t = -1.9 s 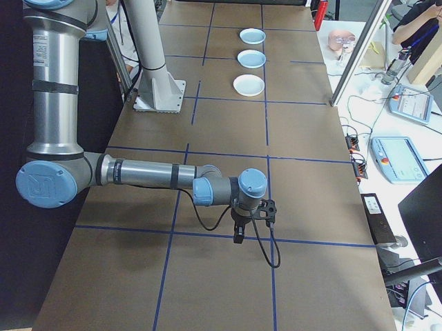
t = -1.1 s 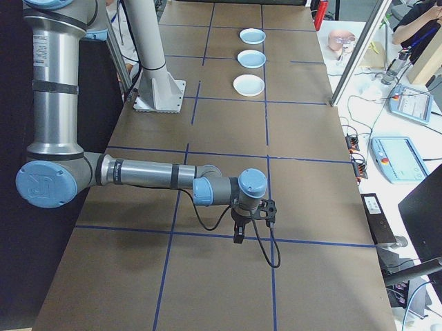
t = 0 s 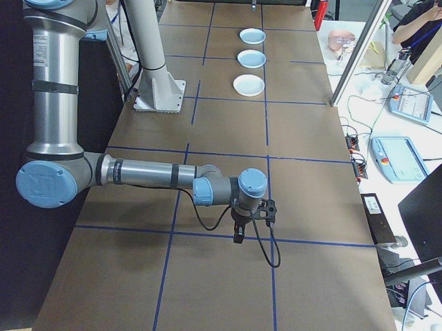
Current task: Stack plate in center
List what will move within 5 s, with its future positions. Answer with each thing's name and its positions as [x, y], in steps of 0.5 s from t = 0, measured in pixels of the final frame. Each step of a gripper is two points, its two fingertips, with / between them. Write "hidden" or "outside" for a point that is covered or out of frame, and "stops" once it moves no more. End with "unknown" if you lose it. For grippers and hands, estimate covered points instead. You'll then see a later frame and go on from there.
light blue plate: [252, 36] [252, 36] [252, 36] [252, 36] [253, 36] [253, 38] [253, 42] [253, 46] [252, 49] [251, 52] [250, 54]
right gripper: [253, 10]/[253, 8] [253, 17]/[253, 15] [253, 24]/[253, 22] [253, 29]/[253, 27] [254, 30]/[254, 29] [254, 32]/[254, 31] [254, 36]/[254, 35] [255, 40]/[255, 39] [254, 43]/[254, 42] [254, 45]/[254, 44] [253, 48]/[253, 47]

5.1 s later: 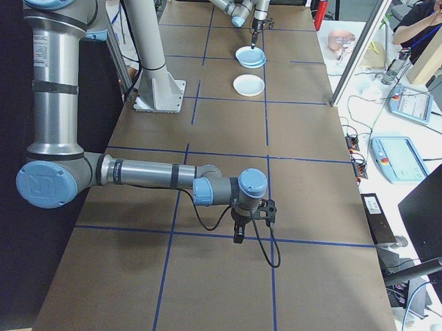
right gripper: [253, 48]/[253, 47] [253, 49]/[253, 47] [254, 49]/[254, 48] [254, 49]/[254, 48] [256, 49]/[256, 46] [255, 57]/[255, 54] [253, 66]/[253, 63] [251, 71]/[251, 68] [248, 75]/[248, 72] stops

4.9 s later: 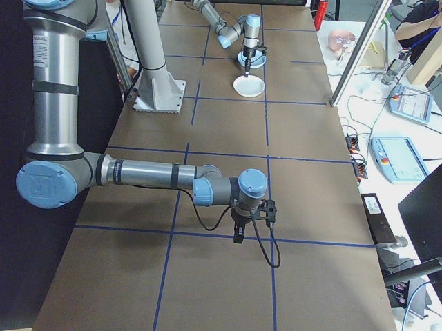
white plate: [249, 85] [250, 75] [250, 66] [250, 58] [249, 52] [250, 54] [251, 56] stops
right gripper: [247, 77]/[247, 76] [250, 67]/[250, 65] [250, 58]/[250, 57] [251, 50]/[251, 49] [252, 44]/[252, 42] [253, 44]/[253, 42] [255, 44]/[255, 43] [257, 43]/[257, 41] [259, 30]/[259, 28] [261, 17]/[261, 15] [262, 10]/[262, 8]

